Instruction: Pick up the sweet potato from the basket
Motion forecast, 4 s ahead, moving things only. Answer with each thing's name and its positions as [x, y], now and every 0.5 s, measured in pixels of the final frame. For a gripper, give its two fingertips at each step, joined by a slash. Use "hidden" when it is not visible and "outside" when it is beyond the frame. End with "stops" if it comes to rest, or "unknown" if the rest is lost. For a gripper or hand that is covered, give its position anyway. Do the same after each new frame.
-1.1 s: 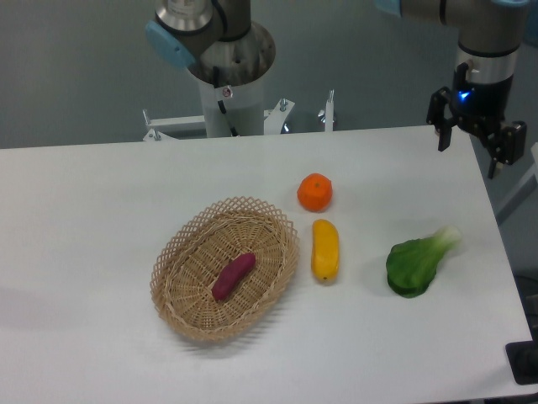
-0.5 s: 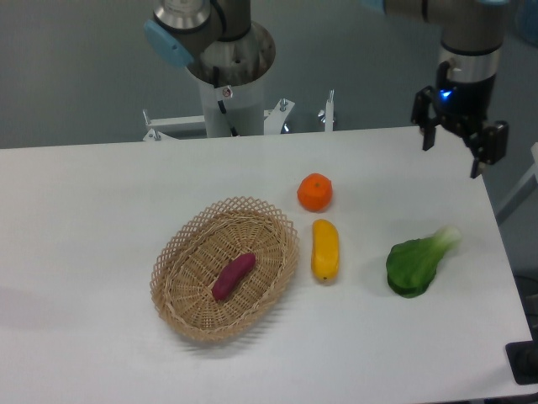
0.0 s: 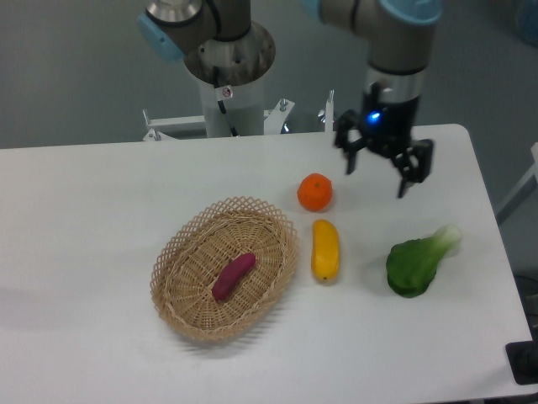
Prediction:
purple sweet potato: [234, 276] [234, 276] [234, 276] [234, 276] [234, 277] [240, 276] [308, 256] [377, 235] [430, 219]
gripper: [403, 190]/[356, 169] [306, 237]/[260, 216] [260, 269]/[221, 244] [251, 281]/[215, 256] [254, 282]/[220, 258] [242, 276]/[235, 271] [273, 277]/[267, 273] [372, 252]/[365, 247] [453, 207]/[446, 202]

